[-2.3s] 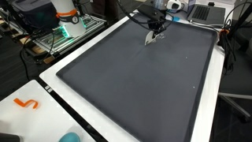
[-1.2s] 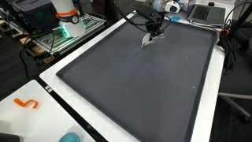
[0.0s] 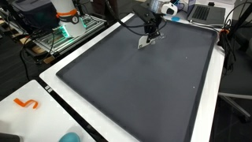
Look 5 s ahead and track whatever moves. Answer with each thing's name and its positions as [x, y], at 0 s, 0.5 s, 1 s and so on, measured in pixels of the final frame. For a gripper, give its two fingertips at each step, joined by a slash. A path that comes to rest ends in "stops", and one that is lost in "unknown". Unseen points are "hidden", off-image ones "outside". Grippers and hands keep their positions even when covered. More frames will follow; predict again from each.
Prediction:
white scraper with markers: [146, 41] [146, 41] [147, 41] [148, 41] [150, 36] [154, 28] [156, 22] [157, 20] [160, 12] [164, 8] [167, 9]
gripper: [148, 43]/[147, 42] [148, 43]/[148, 43] [148, 43]/[148, 43] [148, 43]/[148, 43] [151, 39]/[150, 38] [155, 31]/[155, 31] [156, 24]/[156, 23] [156, 24]/[156, 23] [161, 14]/[161, 14] [166, 8]/[166, 8] [169, 10]/[169, 10]

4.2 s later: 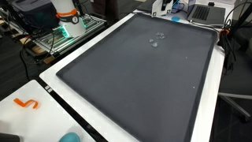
white scraper with markers: [162, 7] [165, 9] [168, 10] [170, 11] [171, 12] [172, 13] [174, 13] [177, 14] [180, 14] stops
gripper: [163, 10]/[163, 10] [168, 8]/[168, 8] [170, 11]/[170, 11] [170, 14]/[170, 14] [172, 14]/[172, 14] [173, 16]/[173, 16] [174, 16]/[174, 16] [176, 16]/[176, 16] [179, 16]/[179, 16] [182, 17]/[182, 17] [181, 19]/[181, 19]

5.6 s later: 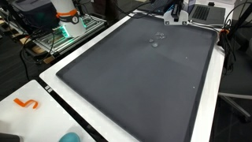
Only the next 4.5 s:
white scraper with markers: [176, 18] [170, 14] [165, 12] [160, 12] [158, 11] [157, 9] [157, 7] [160, 4] [164, 1] [167, 1]
gripper: [176, 21]/[176, 21] [170, 17]/[170, 17] [166, 15]/[166, 14] [161, 15]/[161, 14] [159, 13]/[159, 13] [158, 12]/[158, 12] [157, 10]/[157, 10] [160, 7]/[160, 6] [165, 3]/[165, 3] outside

